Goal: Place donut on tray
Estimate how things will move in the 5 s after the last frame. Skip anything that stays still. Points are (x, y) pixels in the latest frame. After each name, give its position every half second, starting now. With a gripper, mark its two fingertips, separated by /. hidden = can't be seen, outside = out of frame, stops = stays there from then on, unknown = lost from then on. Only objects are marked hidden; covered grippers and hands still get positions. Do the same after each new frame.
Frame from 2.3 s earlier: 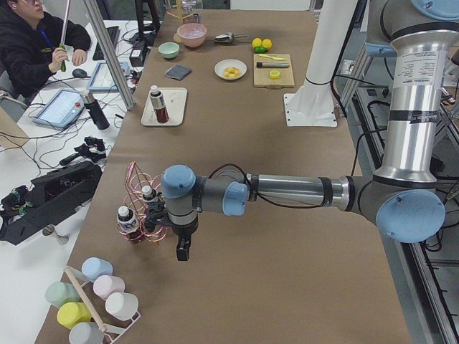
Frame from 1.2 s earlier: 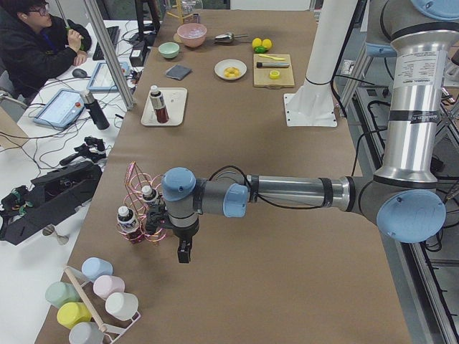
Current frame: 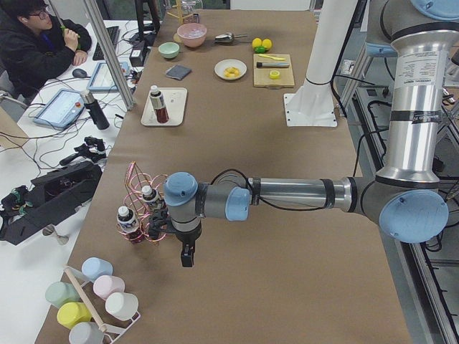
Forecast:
right gripper: outside outside outside outside (221, 21)/(221, 19) (223, 37)/(223, 34) (225, 48)/(225, 46) (227, 58)/(227, 56) (227, 63)/(228, 61) stops

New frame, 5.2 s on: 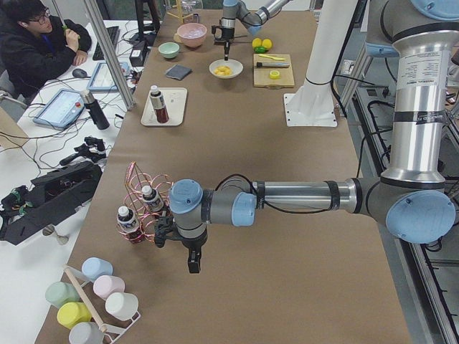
white plate: (226, 69) (200, 72) (184, 80) (173, 89) (167, 96) stops
yellow donut: (223, 71) (196, 74) (180, 82) (169, 92) (164, 99) stops
right gripper: (226, 61)/(226, 59) (203, 63)/(203, 61) (188, 69)/(188, 68) (177, 79)/(178, 77) (172, 84)/(173, 82) (170, 84)/(173, 81) (174, 77)/(178, 73) (189, 60)/(192, 57) (204, 43)/(206, 40) (214, 30)/(215, 28) (219, 21)/(220, 19)

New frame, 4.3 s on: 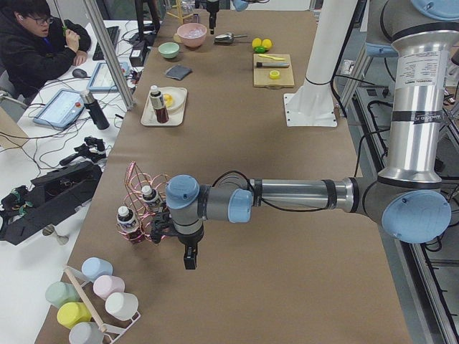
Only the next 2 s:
right gripper: (212, 34)/(213, 32) (217, 26)/(218, 23) (222, 17)/(222, 14) (225, 11)/(225, 9) outside

